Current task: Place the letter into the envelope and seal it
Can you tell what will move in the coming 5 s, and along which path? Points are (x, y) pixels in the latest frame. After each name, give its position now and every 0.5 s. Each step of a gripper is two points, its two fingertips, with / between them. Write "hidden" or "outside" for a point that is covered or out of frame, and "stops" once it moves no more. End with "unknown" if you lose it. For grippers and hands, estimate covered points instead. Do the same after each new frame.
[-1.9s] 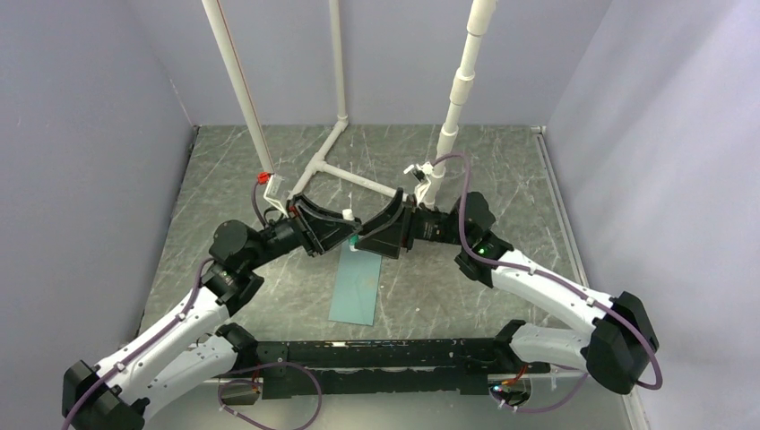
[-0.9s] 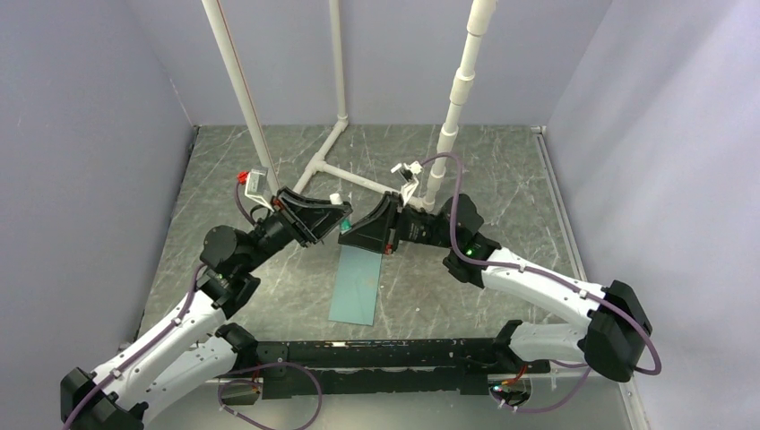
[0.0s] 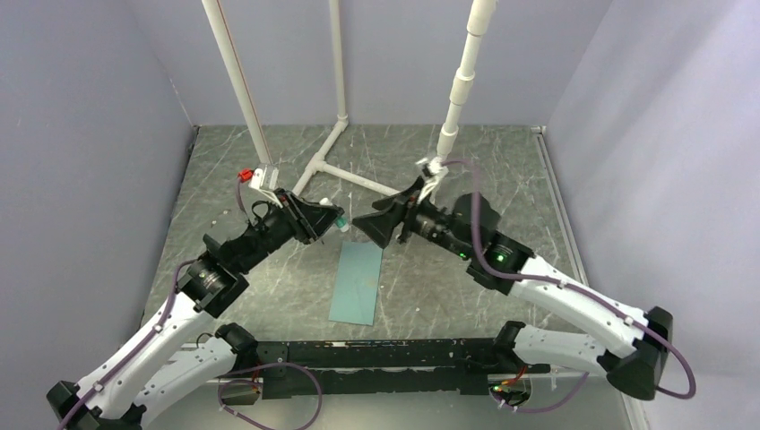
green and white glue stick: (336, 215) (341, 223) (339, 215) (337, 211) (342, 223) (344, 228) (346, 231) (338, 217) (332, 208) (340, 232) (340, 233)
robot's left gripper: (337, 206)/(341, 207) (347, 213)/(349, 216) (347, 209)/(348, 212) (339, 200)/(344, 198) (344, 214)/(347, 215) (354, 228)/(355, 234) (353, 223)/(354, 229) (332, 195)/(337, 194) (327, 197)/(332, 195) (346, 223)/(348, 229) (350, 228)/(351, 236)
robot's right gripper: (353, 219)/(371, 204) (346, 244)/(346, 239) (343, 237)/(344, 233) (348, 218)/(354, 211) (359, 236)/(371, 214) (357, 251)/(357, 242) (353, 245)/(353, 244) (340, 214)/(343, 210) (341, 225)/(361, 201) (340, 251)/(352, 225) (336, 250)/(338, 245)

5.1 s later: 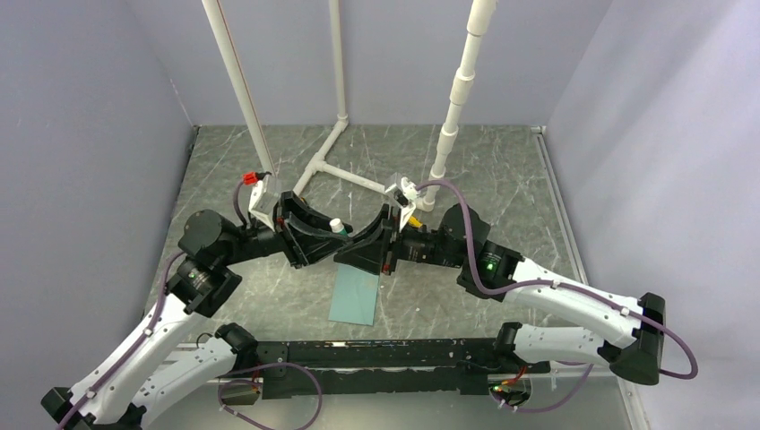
green and white glue stick: (341, 233) (341, 229) (341, 231) (340, 226) (340, 219) (329, 219) (322, 228) (327, 238) (333, 241) (346, 246) (353, 247)
robot's left gripper: (352, 228)/(353, 237) (353, 224)/(353, 231) (351, 223)/(351, 230) (352, 222)/(352, 229) (352, 223)/(353, 227) (334, 220)/(337, 222) (327, 240)/(331, 241) (331, 247)/(334, 248) (337, 249)/(340, 250) (353, 256)/(355, 259) (356, 254)/(358, 257)
robot's right gripper: (335, 252)/(337, 247) (333, 250)/(334, 244) (345, 250)/(347, 241) (340, 249)/(341, 242) (338, 241)/(339, 235) (355, 238)/(371, 224) (388, 240)/(410, 235) (395, 238)/(407, 235) (394, 234)/(399, 233) (367, 216)/(370, 214) (363, 236)/(365, 233)

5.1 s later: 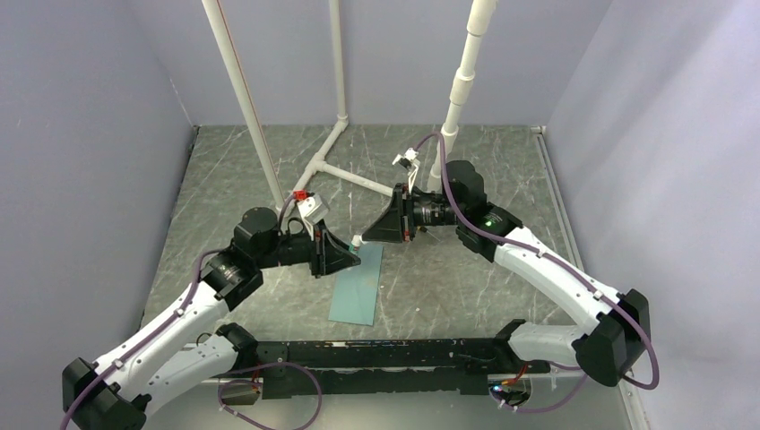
green and white glue stick: (354, 247) (357, 251) (357, 259) (354, 260) (351, 259) (352, 254) (356, 245) (359, 235) (350, 218) hidden (331, 226)
robot's left gripper: (358, 255)/(359, 258) (361, 260)/(362, 263) (357, 265)/(357, 269) (352, 260)/(353, 265) (348, 261)/(349, 265) (348, 266)/(349, 271) (347, 273)/(348, 277) (366, 235)/(367, 240) (350, 225)/(354, 227) (334, 220)/(338, 219) (327, 227)/(332, 226)
robot's right gripper: (363, 235)/(364, 233) (363, 238)/(365, 236) (363, 250)/(365, 247) (360, 251)/(361, 249) (355, 254)/(357, 252) (355, 261)/(358, 260) (352, 267)/(355, 266) (364, 233)/(377, 230) (391, 212)/(410, 210) (392, 225)/(410, 223) (393, 230)/(412, 227)

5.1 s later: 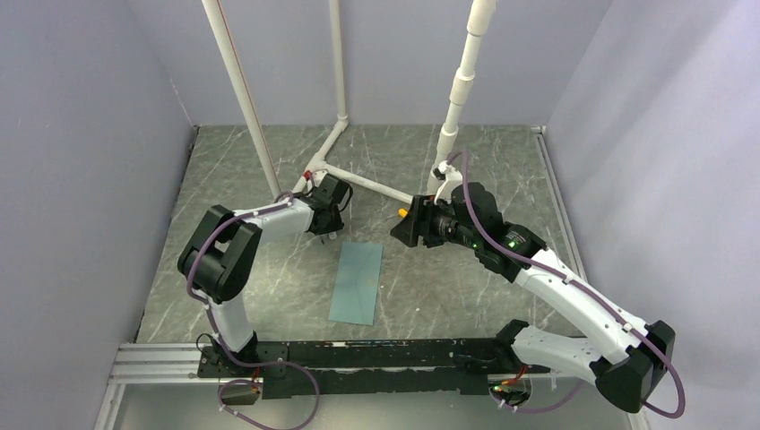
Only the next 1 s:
robot's left gripper: (325, 228)/(334, 226) (316, 205)/(348, 198) (240, 222)/(276, 215)
robot's right gripper: (393, 230)/(411, 228) (396, 236)/(427, 235) (455, 219)/(493, 229)

